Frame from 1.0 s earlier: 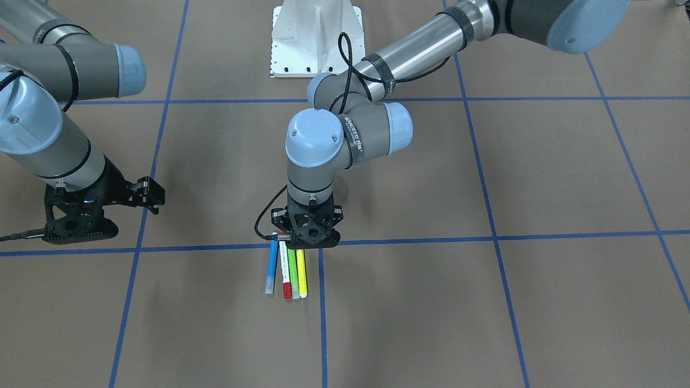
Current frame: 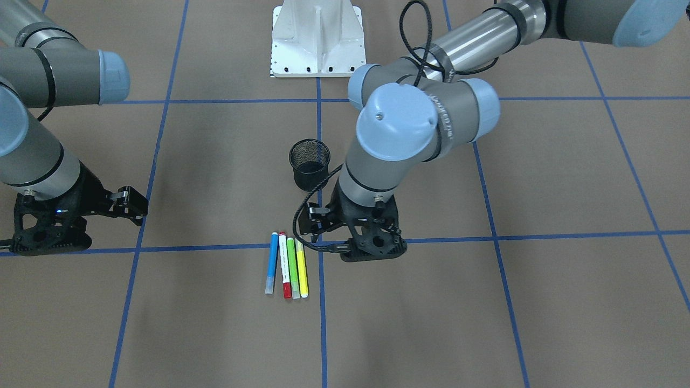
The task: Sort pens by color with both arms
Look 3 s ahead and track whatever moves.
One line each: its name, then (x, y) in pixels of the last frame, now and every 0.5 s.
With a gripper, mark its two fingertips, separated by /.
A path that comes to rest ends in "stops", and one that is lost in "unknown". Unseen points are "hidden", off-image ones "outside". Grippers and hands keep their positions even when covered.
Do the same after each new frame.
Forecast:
robot's left gripper: (360, 234)/(313, 237) (472, 254)/(425, 253) (631, 250)/(585, 242) outside outside outside outside
robot's right gripper: (140, 222)/(88, 227) (106, 259)/(55, 265) (41, 289)/outside outside outside outside outside

